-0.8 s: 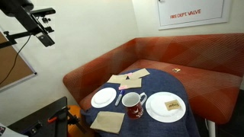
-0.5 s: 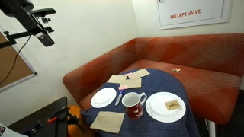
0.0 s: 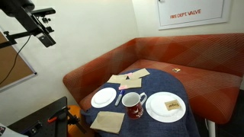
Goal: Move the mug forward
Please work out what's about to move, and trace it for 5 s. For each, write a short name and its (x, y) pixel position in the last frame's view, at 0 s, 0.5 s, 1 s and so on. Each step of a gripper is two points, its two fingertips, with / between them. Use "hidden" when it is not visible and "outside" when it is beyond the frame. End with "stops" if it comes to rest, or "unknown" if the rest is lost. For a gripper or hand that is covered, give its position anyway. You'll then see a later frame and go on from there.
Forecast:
gripper: (51, 45)/(54, 45) (67, 53)/(70, 49) (87, 66)/(88, 59) (102, 77)/(102, 68) (112, 86)/(112, 77) (120, 93)/(119, 83) (126, 96)/(125, 86) (130, 99)/(129, 88) (131, 100)/(130, 90) (131, 100)/(130, 90) (131, 101)/(130, 94)

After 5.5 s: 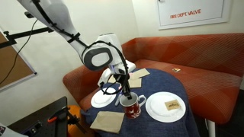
red and white mug: (132, 105) (133, 104) (135, 102) (140, 95) (146, 89) (151, 84) (154, 80) (156, 78) stops
gripper: (130, 99)/(130, 98) (131, 99)/(131, 98) (134, 96)/(133, 95) (138, 89)/(138, 88) (143, 84)/(142, 83) (148, 81)/(147, 80) (150, 77)/(149, 76) (152, 75)/(151, 75) (154, 74)/(150, 72) (157, 69)/(148, 66) (151, 63)/(142, 60)

